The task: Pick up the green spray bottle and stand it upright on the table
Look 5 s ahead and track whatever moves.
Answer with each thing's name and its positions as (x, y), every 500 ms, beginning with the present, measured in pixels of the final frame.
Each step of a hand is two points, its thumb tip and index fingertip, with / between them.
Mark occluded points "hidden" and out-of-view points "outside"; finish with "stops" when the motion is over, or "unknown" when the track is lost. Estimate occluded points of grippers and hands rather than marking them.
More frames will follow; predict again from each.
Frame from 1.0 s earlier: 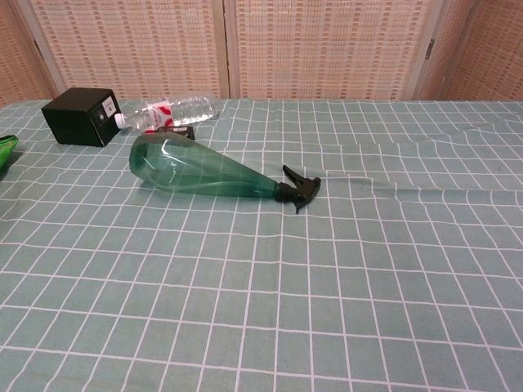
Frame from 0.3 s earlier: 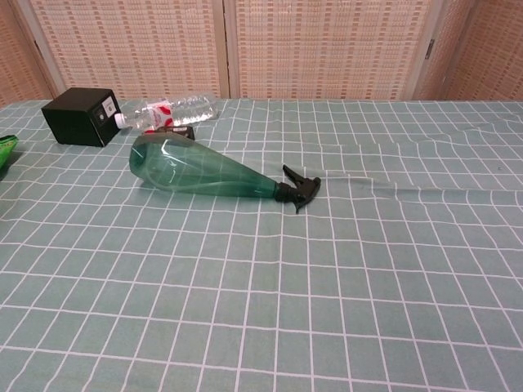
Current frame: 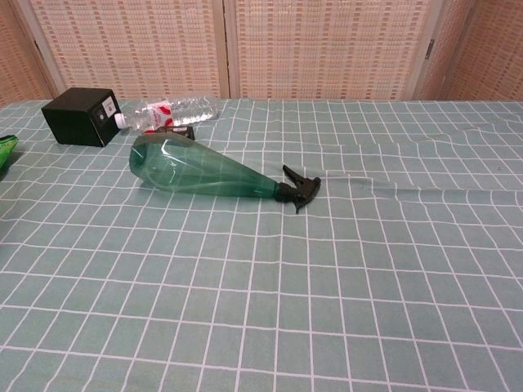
green spray bottle: (208, 172) (208, 172) (208, 172) (208, 172) (208, 172) (208, 172) (208, 172) (208, 172) (208, 172) (202, 168) (190, 166)
five-fingered robot hand: outside (43, 109)/(82, 21) (198, 131)/(244, 59) (225, 148)/(266, 89) (251, 160)/(288, 107) (248, 180)/(281, 134) (248, 192)/(283, 148) (241, 204)/(279, 162) (244, 200)/(289, 162) (228, 195)/(267, 161) (219, 194)/(253, 163)

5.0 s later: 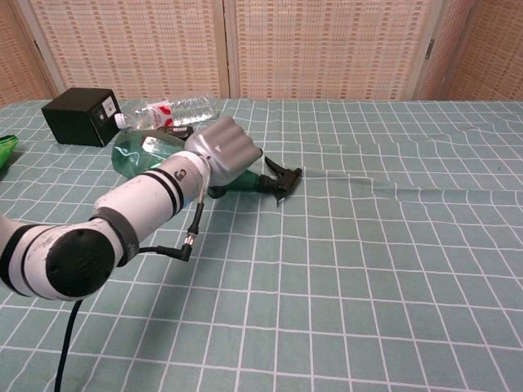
green spray bottle: (190, 166) (193, 158) (170, 107) (113, 78) (113, 59) (101, 79) (91, 82) (84, 109) (85, 116) stops
five-fingered robot hand: (219, 194)/(253, 163) (217, 180)/(249, 147) (189, 118)/(206, 76) (131, 62)/(115, 26) (111, 11)/(89, 0) (92, 36)/(68, 2) (79, 47)/(51, 8) (77, 79)/(51, 37) (80, 91)/(51, 39) (77, 95)/(45, 31) (58, 96)/(27, 26)

